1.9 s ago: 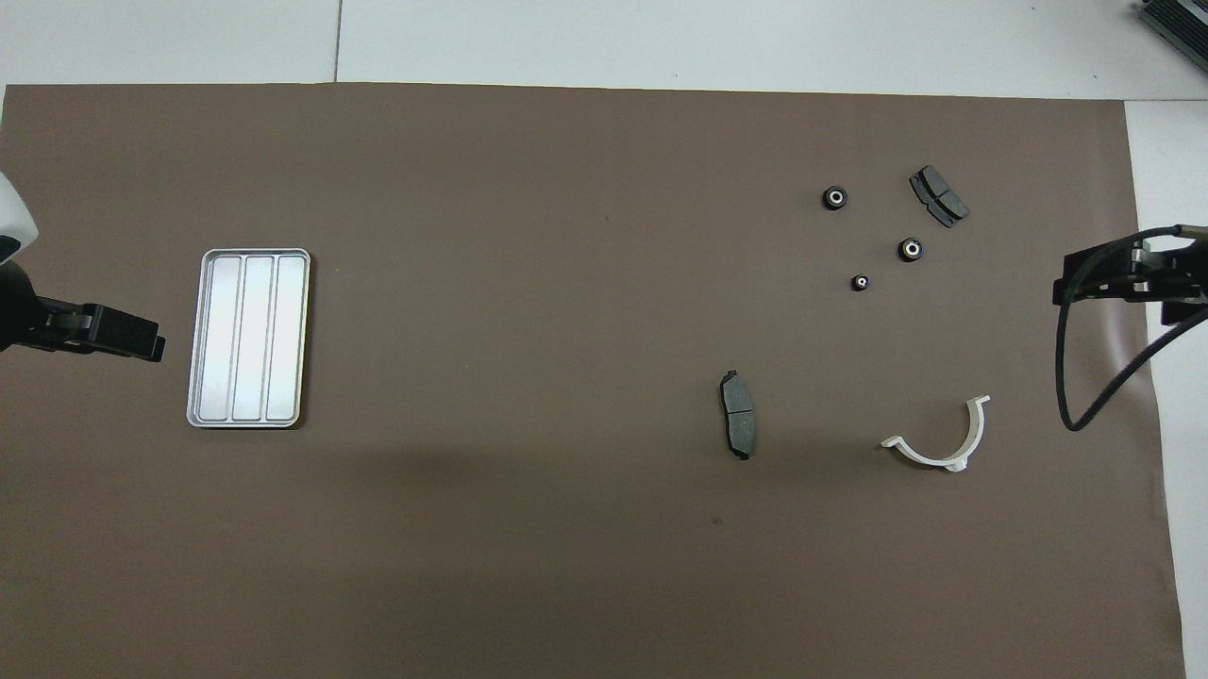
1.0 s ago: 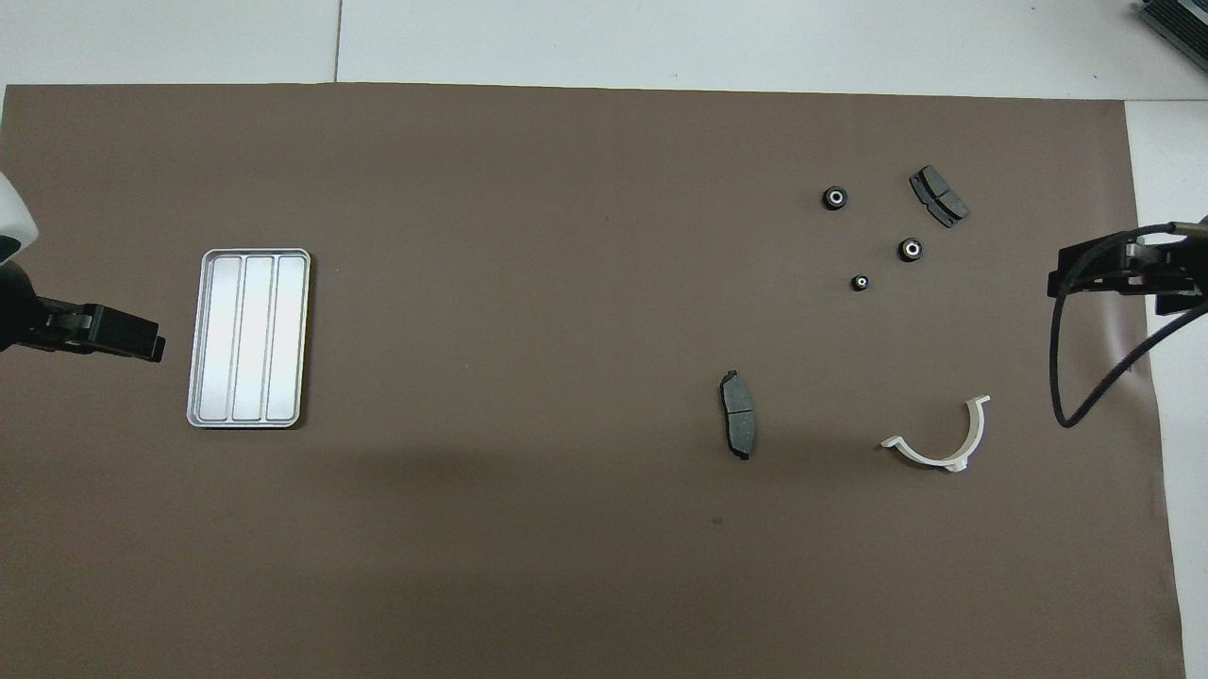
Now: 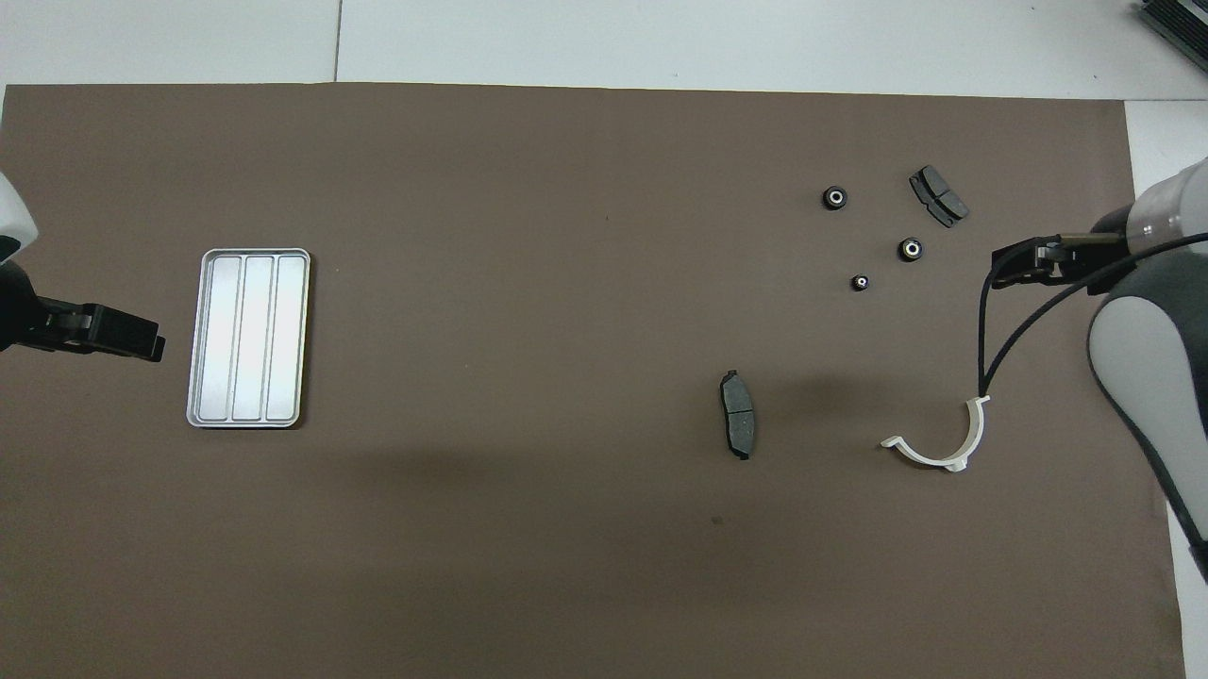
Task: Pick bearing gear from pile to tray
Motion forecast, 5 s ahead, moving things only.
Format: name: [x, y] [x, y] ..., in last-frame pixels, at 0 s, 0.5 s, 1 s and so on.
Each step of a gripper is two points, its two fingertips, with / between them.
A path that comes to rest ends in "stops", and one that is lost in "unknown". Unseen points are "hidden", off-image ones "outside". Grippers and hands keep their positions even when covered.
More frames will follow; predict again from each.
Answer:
robot's left gripper: [150, 347]/[50, 339] [150, 347]/[50, 339] [150, 347]/[50, 339] [150, 347]/[50, 339] [150, 347]/[50, 339] [150, 347]/[50, 339] [150, 347]/[50, 339] [150, 347]/[50, 339] [151, 347]/[50, 339] [162, 321]/[58, 325] [159, 320]/[55, 327]
robot's right gripper: [1084, 279]/[994, 275] [1018, 246]/[942, 245] [982, 243]/[913, 245] [961, 246]/[894, 249] [946, 247]/[890, 249] [939, 251]/[890, 253] [935, 251]/[899, 252] [932, 244]/[906, 244] [930, 241]/[906, 242] [900, 206]/[875, 207] [750, 213]/[725, 217]

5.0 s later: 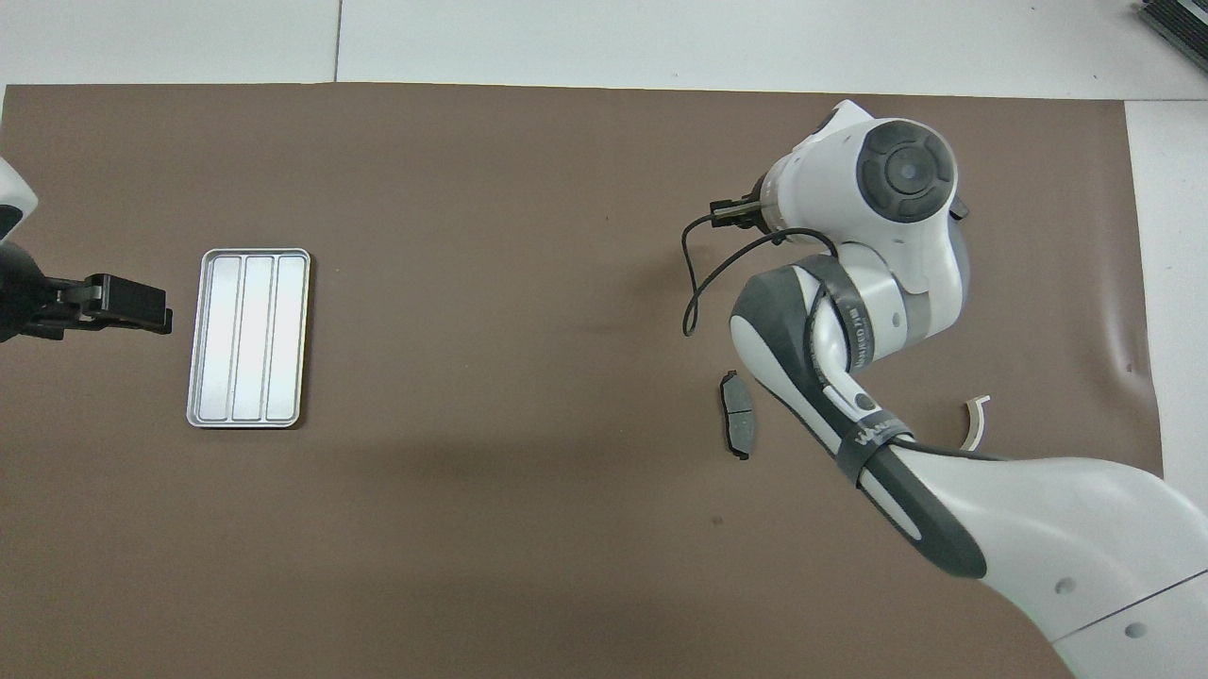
robot's left gripper: [159, 320]/[55, 327] [167, 323]/[67, 334] [260, 287]/[176, 315] [328, 264]/[254, 293] [339, 257]/[268, 288] [400, 251]/[335, 284] [505, 273]/[446, 306] [541, 292]/[486, 323] [559, 314]/[507, 340] [548, 316]/[519, 330] [503, 291]/[485, 301]
robot's right gripper: [758, 211]/[733, 215] [622, 242]/[597, 247] [544, 289]/[521, 297] [540, 302]/[517, 310] [537, 302]/[518, 308] [541, 287]/[521, 292] [723, 180]/[691, 184] [891, 175]/[859, 175] [887, 176]/[857, 175] [860, 177]/[834, 176] [851, 179]/[820, 180]

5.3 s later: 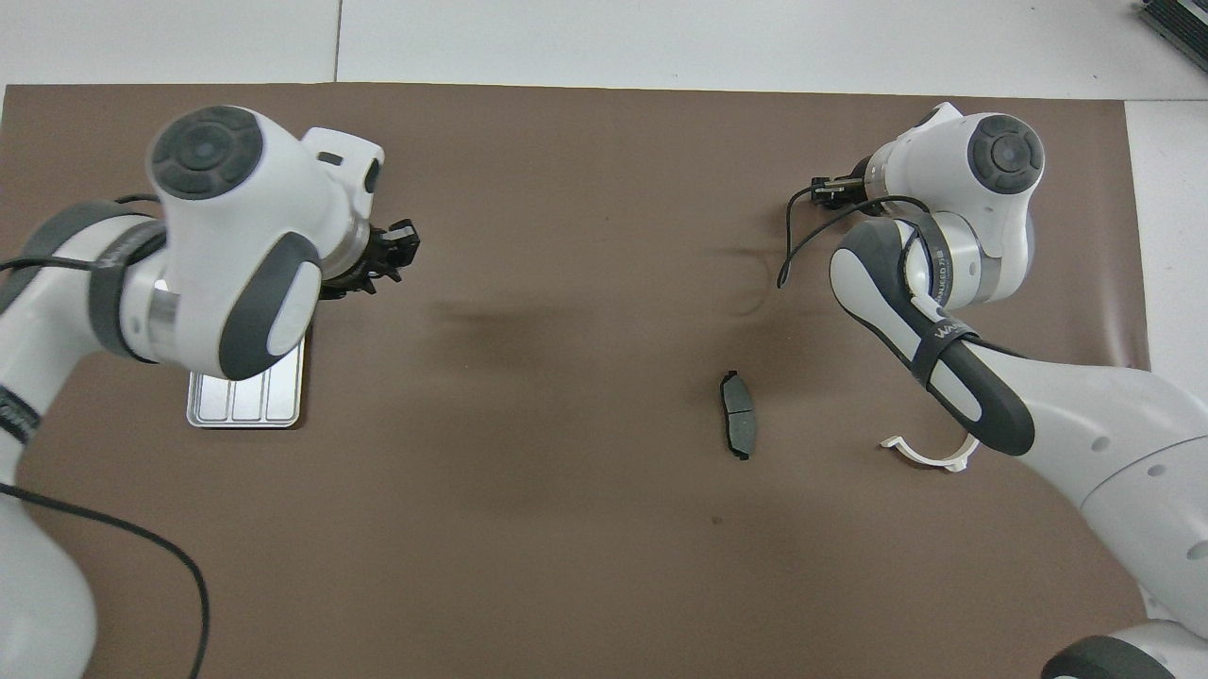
black bearing gear: [834, 198] [834, 198] [834, 198] hidden hidden hidden hidden hidden hidden hidden [476, 311]
robot's left gripper: [393, 272]/[373, 282] [241, 317]/[220, 324] [265, 357]/[245, 363] [270, 351]/[226, 364] [228, 303]/[149, 326] [235, 282]/[152, 304] [268, 275]/[186, 296] [268, 273]/[186, 295] [273, 264]/[193, 287] [388, 257]/[320, 288] [494, 290]/[434, 317]
robot's right gripper: [851, 194]/[820, 194] [852, 202]/[826, 203] [853, 199]/[830, 199] [842, 192]/[819, 193] [684, 189]/[660, 192] [535, 240]/[509, 244] [464, 295]/[438, 302] [469, 307]/[443, 313] [489, 301]/[452, 308] [616, 233]/[567, 243] [837, 206]/[796, 212]

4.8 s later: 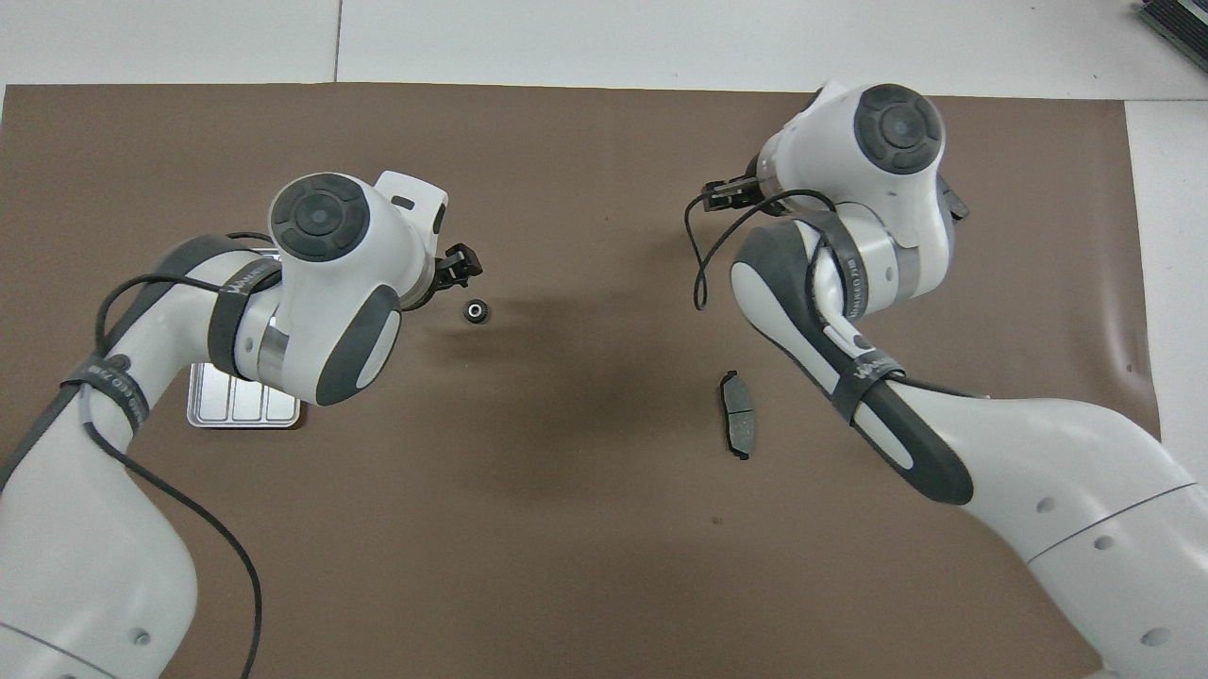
black bearing gear: [476, 311] [476, 311] hidden hidden hidden hidden [231, 384] stops
robot's left gripper: [458, 278]/[395, 306] [503, 296]/[445, 321] [493, 305]/[459, 320] [478, 299]/[456, 309] [301, 271]/[275, 283] [206, 341]/[181, 350] [233, 382]/[208, 389] [243, 372]/[184, 383] [225, 325]/[149, 338] [219, 293]/[135, 306] [243, 276]/[150, 286]
robot's right gripper: [759, 194]/[713, 202] [892, 226]/[852, 231] [873, 260]/[834, 266] [870, 280]/[832, 287] [881, 285]/[842, 292] [888, 277]/[851, 284] [883, 277]/[851, 282] [879, 281]/[851, 286] [876, 283]/[853, 287] [873, 280]/[857, 282] [800, 228]/[784, 231]

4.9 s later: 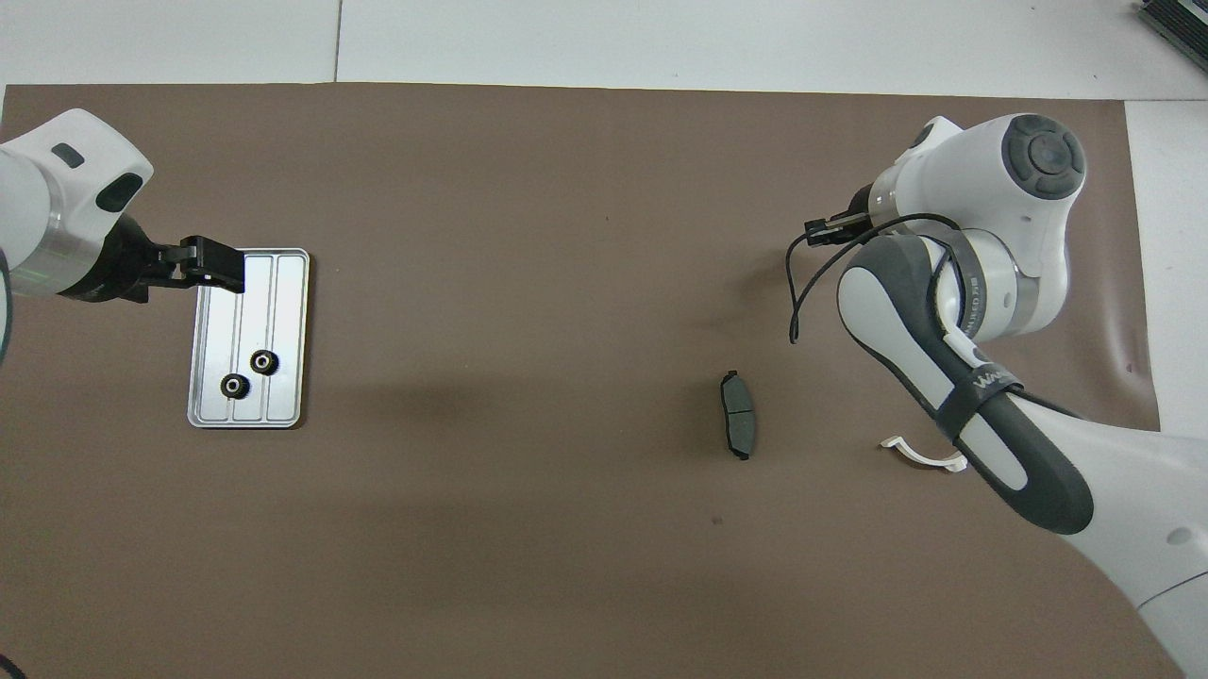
robot's left gripper: [235, 279]/[143, 289] [265, 274]/[172, 284] [265, 277]/[173, 288] [273, 279]/[183, 290] [307, 272]/[227, 294] [438, 290]/[369, 319] [526, 328]/[467, 355] [526, 331]/[468, 360] [517, 334]/[475, 356] [502, 340]/[488, 348] [502, 340]/[487, 348]
robot's right gripper: [830, 234]/[813, 237] [672, 238]/[656, 244] [542, 316]/[526, 325] [504, 352]/[489, 361] [523, 342]/[493, 359] [672, 247]/[640, 260] [902, 215]/[866, 219] [1052, 288]/[1007, 290] [1144, 338]/[1091, 338] outside/[1164, 299] outside/[1137, 289]

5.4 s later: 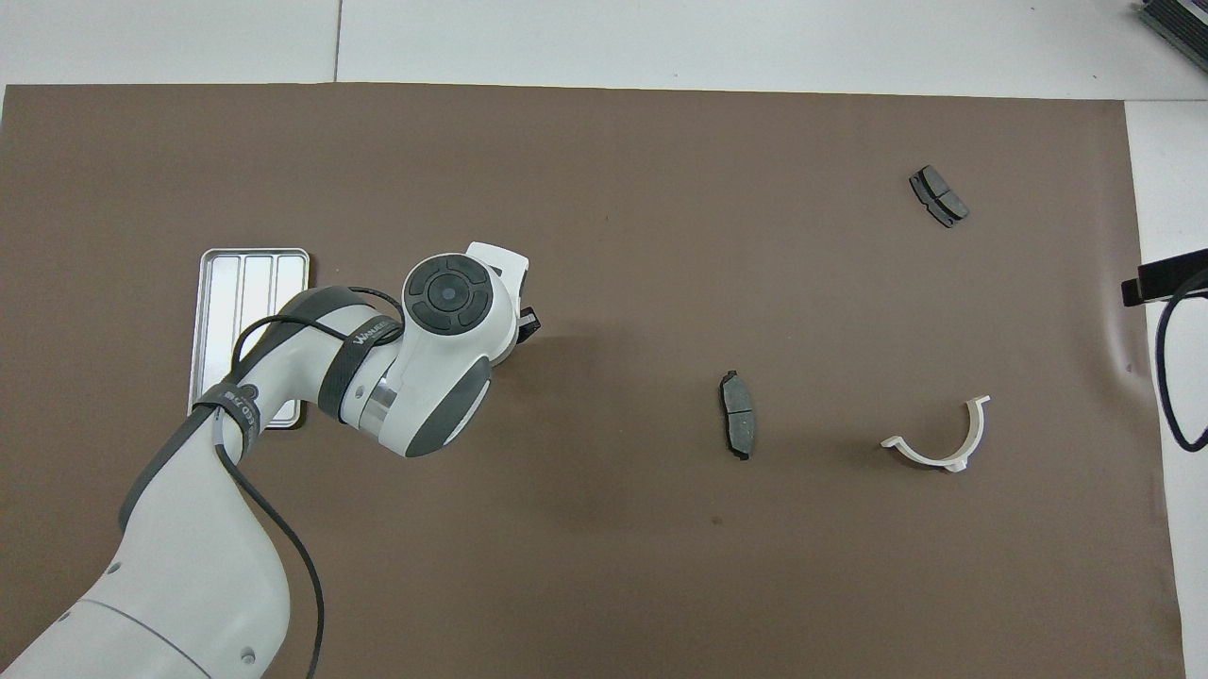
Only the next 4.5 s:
robot's left gripper: [500, 344]/[485, 352] [471, 331]/[455, 338] [260, 292]/[240, 298] [250, 303]/[233, 307] [270, 299]/[220, 310] [212, 282]/[125, 281] [194, 301]/[100, 300] [149, 316]/[49, 321] [155, 330]/[54, 332] [150, 336]/[44, 330]

